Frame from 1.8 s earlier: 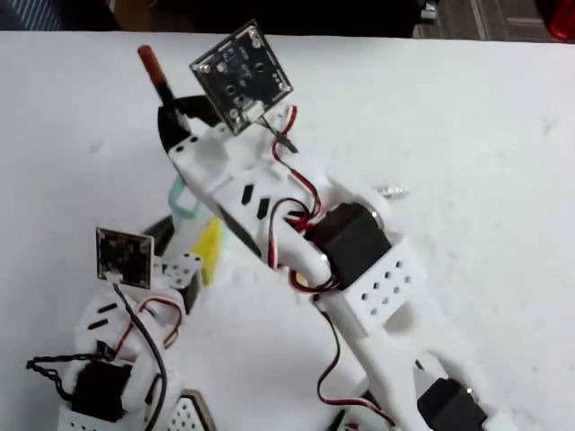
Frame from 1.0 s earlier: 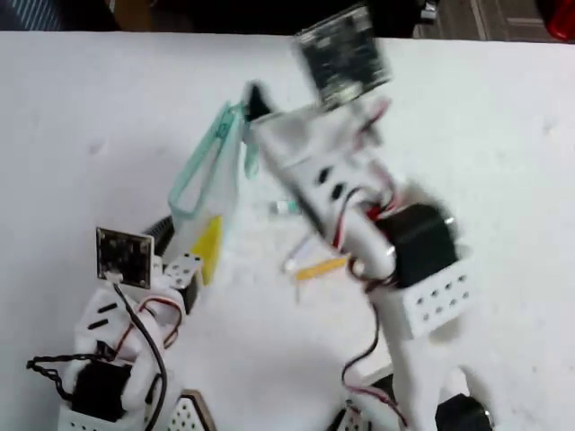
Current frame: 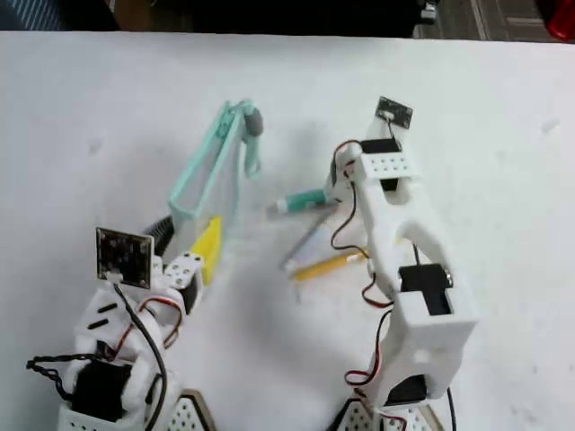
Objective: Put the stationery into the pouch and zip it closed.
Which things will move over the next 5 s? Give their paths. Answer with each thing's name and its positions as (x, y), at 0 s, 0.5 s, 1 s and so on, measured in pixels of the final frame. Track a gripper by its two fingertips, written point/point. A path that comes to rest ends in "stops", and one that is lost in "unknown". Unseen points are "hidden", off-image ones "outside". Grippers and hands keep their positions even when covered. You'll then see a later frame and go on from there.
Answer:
translucent pouch with teal zipper: (214, 178) (214, 178) (214, 178) (214, 178) (214, 178) (214, 178) (214, 178) (214, 178) (220, 181) (225, 184) (227, 186)
pastel pink and lilac pen: (322, 229) (322, 229) (323, 232) (323, 233) (324, 233) (327, 234) (327, 234) (327, 233) (297, 189) (268, 144) (235, 128)
left gripper: (185, 211)/(219, 215) (185, 211)/(219, 215) (185, 212)/(219, 216) (185, 213)/(220, 218) (185, 213)/(220, 219) (185, 214)/(220, 219) (185, 215)/(220, 221) (185, 215)/(220, 221) (190, 216)/(225, 224) (195, 218)/(230, 227) (198, 219)/(231, 229)
right gripper: (336, 203)/(363, 207) (331, 195)/(358, 203) (333, 203)/(355, 212) (333, 205)/(354, 214) (334, 206)/(353, 215) (337, 207)/(353, 215) (337, 207)/(353, 214) (335, 199)/(352, 205) (292, 159)/(315, 157) (249, 120)/(278, 108) (211, 107)/(241, 91)

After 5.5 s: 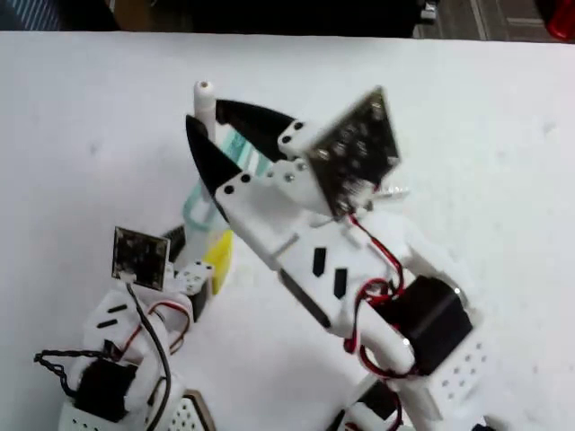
orange pen: hidden hidden hidden hidden (349, 258) (349, 261) (353, 270) (354, 272) (354, 274) (353, 279) (359, 256)
right gripper: (188, 115)/(216, 101) (197, 138)/(228, 114) (198, 138)/(241, 103) (272, 177)/(311, 161) (346, 217)/(381, 218) (363, 232)/(393, 242) (370, 232)/(390, 239) (371, 233)/(389, 239) (370, 235)/(388, 242) (367, 243)/(384, 249) (371, 224)/(389, 228)

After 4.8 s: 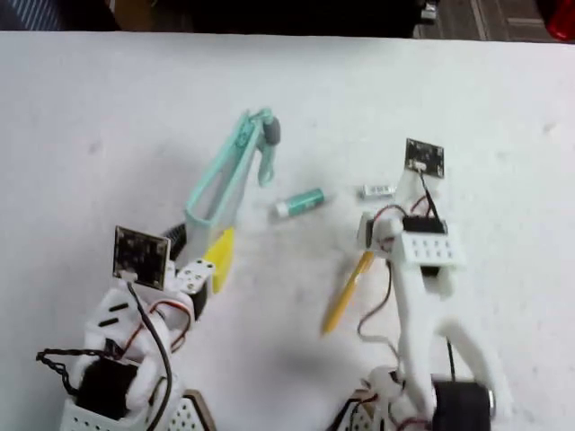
orange pen: (353, 282) (367, 218) (382, 154) (298, 118) (219, 132) hidden hidden hidden hidden hidden hidden
right gripper: (365, 247)/(382, 253) (379, 190)/(399, 189) (394, 134)/(417, 126) (302, 87)/(325, 71) (199, 99)/(225, 80) (192, 134)/(234, 94) (191, 135)/(229, 98) (230, 117)/(269, 86) (283, 101)/(324, 80) (290, 143)/(329, 129) (297, 185)/(335, 179)

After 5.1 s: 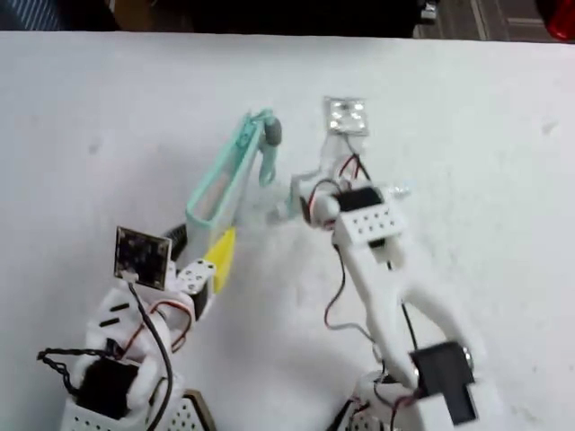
green and white glue stick: (307, 201) (306, 201) (306, 202) (310, 209) (315, 215) (321, 213) (321, 215) (317, 220) (315, 217) (314, 208) (309, 180)
right gripper: (298, 194)/(336, 189) (302, 194)/(336, 194) (305, 194)/(336, 198) (310, 195)/(337, 201) (314, 197)/(337, 204) (320, 191)/(341, 199) (318, 190)/(340, 197) (310, 192)/(333, 196) (309, 189)/(334, 191) (310, 180)/(334, 181) (296, 153)/(325, 145)

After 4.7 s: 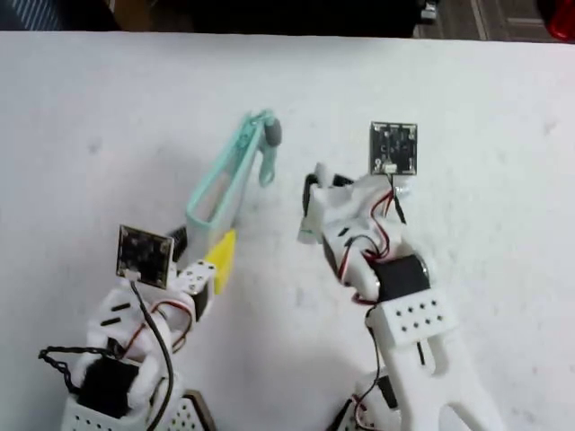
translucent pouch with teal zipper: (229, 185) (229, 185) (229, 185) (229, 185) (235, 189) (238, 192) (248, 203) (245, 203) (242, 189) (231, 177) (230, 177)
green and white glue stick: (314, 204) (306, 164) (289, 138) (277, 136) (241, 142) (233, 161) (216, 169) (201, 172) (289, 163) (375, 178) hidden
left gripper: (200, 220)/(235, 229) (200, 220)/(234, 229) (200, 220)/(234, 229) (200, 220)/(234, 229) (207, 220)/(243, 232) (208, 220)/(244, 233) (208, 221)/(241, 236) (206, 221)/(238, 238) (204, 213)/(238, 225) (198, 211)/(232, 216) (197, 212)/(232, 217)
right gripper: (310, 175)/(334, 176) (287, 138)/(318, 124) (268, 125)/(308, 110) (253, 134)/(295, 110) (217, 125)/(248, 104) (203, 141)/(232, 118) (182, 152)/(204, 130) (168, 157)/(190, 136) (260, 145)/(285, 129) (351, 184)/(376, 175) (348, 232)/(370, 223)

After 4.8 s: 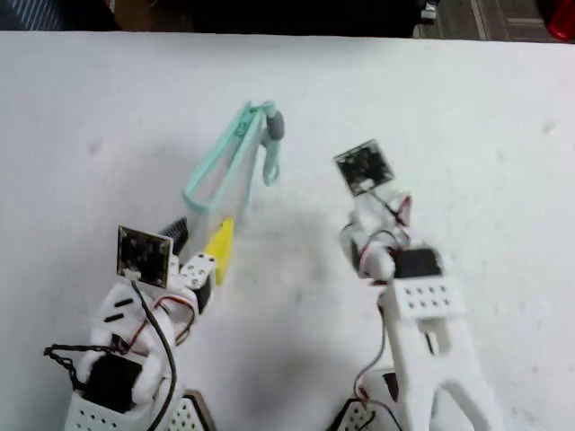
translucent pouch with teal zipper: (230, 177) (229, 177) (228, 177) (228, 177) (228, 177) (228, 177) (230, 183) (228, 185) stops
green and white glue stick: hidden hidden hidden hidden (367, 266) hidden (225, 153) (220, 143) (200, 148) hidden hidden
left gripper: (198, 211)/(232, 216) (197, 213)/(232, 218) (196, 214)/(232, 218) (196, 214)/(232, 219) (196, 214)/(232, 219) (196, 214)/(231, 219) (200, 217)/(236, 228) stops
right gripper: (349, 224)/(370, 215) (347, 243)/(369, 233) (348, 254)/(369, 244) (350, 260)/(371, 249) (351, 259)/(372, 247) (329, 214)/(350, 202) (246, 169)/(268, 145) (196, 138)/(221, 114) (178, 143)/(202, 121) (188, 139)/(220, 115) (218, 125)/(264, 98)

